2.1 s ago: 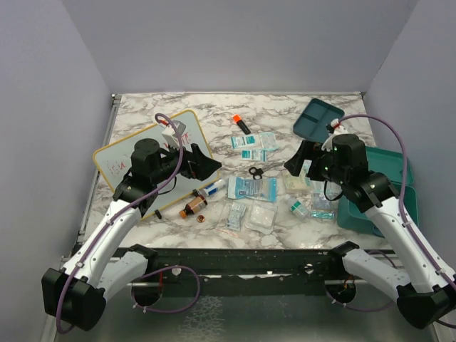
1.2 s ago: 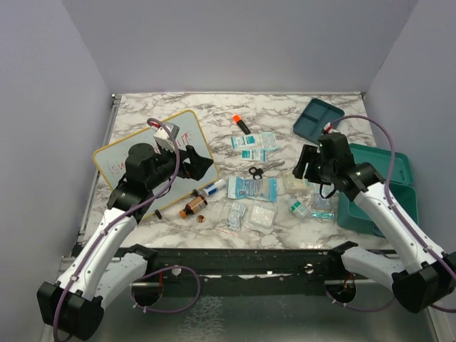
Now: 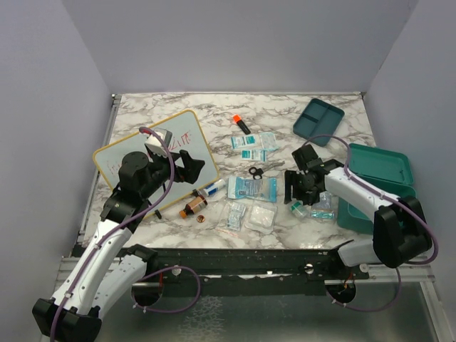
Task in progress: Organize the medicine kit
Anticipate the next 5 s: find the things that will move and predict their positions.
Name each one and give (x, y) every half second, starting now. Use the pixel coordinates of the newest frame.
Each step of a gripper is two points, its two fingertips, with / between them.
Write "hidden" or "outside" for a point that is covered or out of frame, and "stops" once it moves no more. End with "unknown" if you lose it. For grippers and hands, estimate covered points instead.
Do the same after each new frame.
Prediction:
small clear bottle with teal label: (298, 208) (295, 205) (293, 202) (291, 189) hidden hidden (369, 197) (363, 200) (358, 204) (353, 209) (352, 212)
robot's right gripper: (286, 202)/(303, 203) (284, 208)/(299, 208) (284, 198)/(296, 199) (288, 164)/(301, 168) (329, 152)/(341, 162) (364, 163)/(373, 176) (379, 184)/(383, 198) (373, 191)/(374, 205) (370, 191)/(370, 206) (370, 188)/(370, 208) (377, 163)/(380, 183)

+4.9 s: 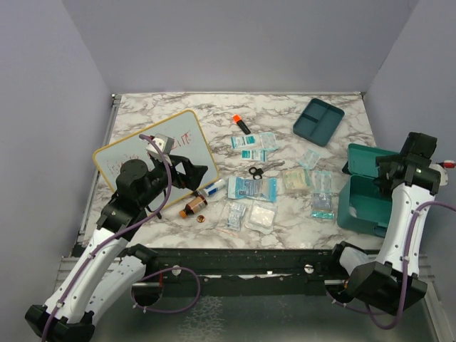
robot's left gripper: (184, 157)/(207, 166) (180, 156)/(203, 164) (175, 155)/(200, 162) (163, 155)/(189, 158) (148, 149)/(177, 150) (137, 144)/(166, 143) (127, 143)/(157, 143) (127, 144)/(157, 144) stops
robot's right gripper: (379, 167)/(381, 187) (342, 134)/(352, 147) (320, 143)/(330, 150) (257, 173)/(269, 175) (222, 183)/(233, 175) (209, 209)/(208, 191) (202, 216)/(196, 200) (194, 213)/(188, 198) (193, 217)/(187, 202) stops

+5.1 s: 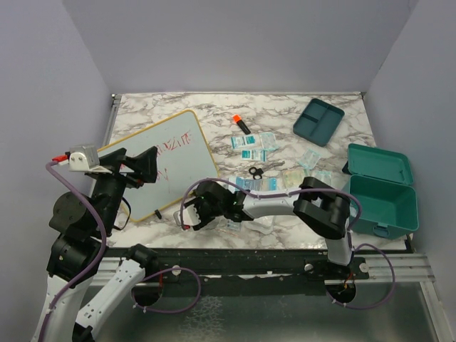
robot's left gripper: (126, 147)/(155, 146) (126, 149)/(155, 147) (134, 154)/(162, 152) (163, 159)/(190, 161) (176, 167)/(200, 172) stops
robot's right gripper: (195, 217)/(190, 206) (199, 208)/(199, 195) (219, 180)/(227, 171) (259, 148)/(271, 146) (315, 140)/(328, 144) (350, 156)/(363, 164) (356, 176)/(368, 184) (371, 181)/(382, 191) (377, 191)/(385, 201) (368, 196)/(374, 208) (370, 199)/(378, 213)

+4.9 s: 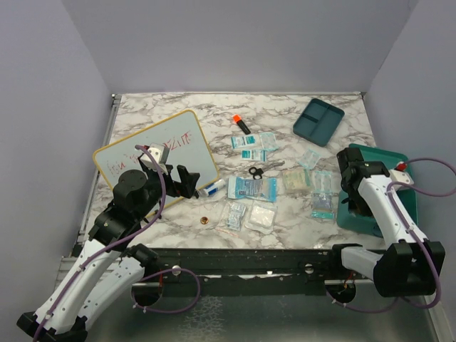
packet of cream gloves: (296, 180) (296, 180) (296, 180) (296, 180) (296, 180) (296, 180) (296, 181) (294, 181) (297, 174) (315, 162) (344, 172)
robot's right gripper: (369, 198)/(376, 212) (375, 190)/(385, 206) (362, 151)/(379, 164) (309, 146)/(322, 151) (296, 165)/(311, 169) (296, 174)/(313, 177) (296, 177)/(310, 178) (300, 175)/(304, 176) (305, 166)/(305, 166) (326, 155)/(326, 155) (351, 161)/(351, 161)

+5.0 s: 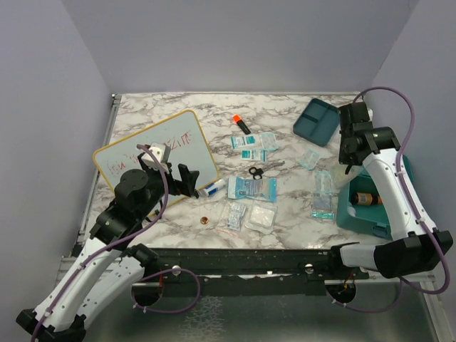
packet of cream gloves: (346, 173) (361, 174) (364, 182) (362, 186) (366, 199) (371, 212) (372, 212) (373, 214) (373, 214) (373, 214) hidden
robot's right gripper: (352, 162)/(352, 162) (369, 161)/(369, 161) (375, 171)/(375, 171) (372, 176)/(372, 176) (375, 181)/(376, 181) (386, 186)/(395, 189) (372, 165)/(388, 169) (320, 139)/(335, 144) (283, 161)/(294, 164) (271, 176)/(281, 178) (268, 182)/(278, 184)

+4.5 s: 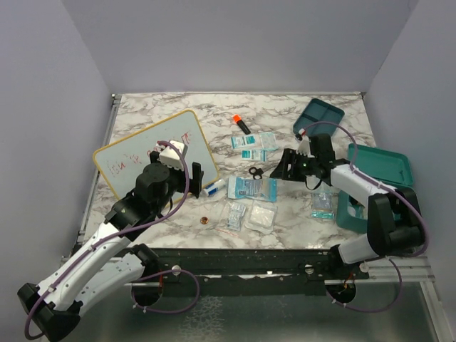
large blue and clear packet: (252, 189) (252, 189) (252, 189) (250, 189) (255, 184) (270, 172) (281, 162) (319, 138) (360, 160) hidden hidden
robot's right gripper: (271, 176)/(281, 177) (269, 182)/(278, 184) (266, 186)/(273, 187) (268, 187)/(271, 187) (274, 181)/(274, 181) (283, 167)/(283, 167) (292, 158)/(292, 158) (330, 134)/(330, 134) (374, 156)/(374, 156) (385, 179)/(385, 179) (408, 188)/(408, 188)

